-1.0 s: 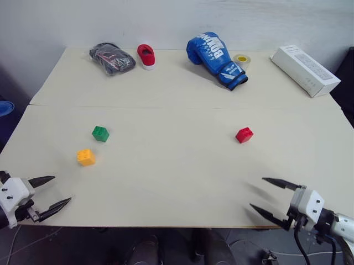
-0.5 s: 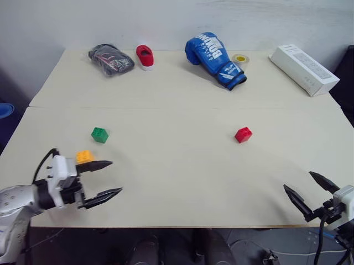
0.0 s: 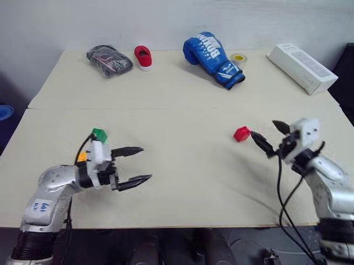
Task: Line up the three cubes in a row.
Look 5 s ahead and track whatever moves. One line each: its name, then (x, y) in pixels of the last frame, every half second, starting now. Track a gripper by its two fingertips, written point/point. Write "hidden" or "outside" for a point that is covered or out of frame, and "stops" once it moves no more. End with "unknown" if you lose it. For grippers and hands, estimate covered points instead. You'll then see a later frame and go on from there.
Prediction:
red cube block: (243, 135) (243, 134) (231, 144) (222, 159) (215, 171) stops
green cube block: (99, 135) (99, 135) (99, 135) (99, 135) (99, 135) (99, 135) (99, 135) (100, 134) (107, 116) (177, 164) (178, 169)
left gripper: (144, 150)/(153, 176) (151, 152)/(159, 179) (139, 152)/(149, 178) (118, 152)/(130, 177) (70, 155)/(87, 174) (28, 147)/(53, 152) (90, 122)/(111, 125) (103, 130)/(116, 132) (107, 111)/(120, 116) (186, 161)/(185, 174) (185, 166)/(185, 178)
right gripper: (272, 121)/(250, 131) (248, 124)/(237, 129) (234, 130)/(228, 142) (232, 137)/(228, 159) (240, 146)/(235, 174) (248, 144)/(235, 171) (247, 144)/(234, 168) (248, 140)/(232, 167) (247, 137)/(231, 163) (261, 154)/(250, 182) (257, 161)/(247, 192)

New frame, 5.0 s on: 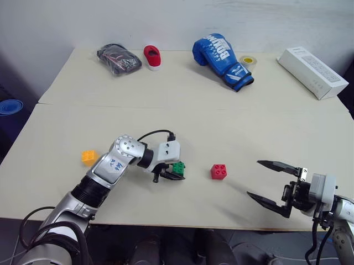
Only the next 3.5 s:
yellow cube block: (85, 159) (85, 159) (85, 159) (85, 159) (85, 159) (85, 159) (106, 165) (130, 171)
left gripper: (185, 166)/(185, 178) (189, 164)/(189, 186) (158, 124)/(160, 151) (44, 161)/(60, 174) (69, 152)/(82, 168) (87, 152)/(92, 166) (106, 158)/(110, 170) (132, 163)/(134, 176)
right gripper: (257, 161)/(247, 192) (253, 157)/(243, 187) (252, 153)/(242, 182) (232, 156)/(225, 189) (226, 156)/(219, 189) (230, 155)/(221, 187) (234, 157)/(225, 188) (239, 159)/(231, 190)

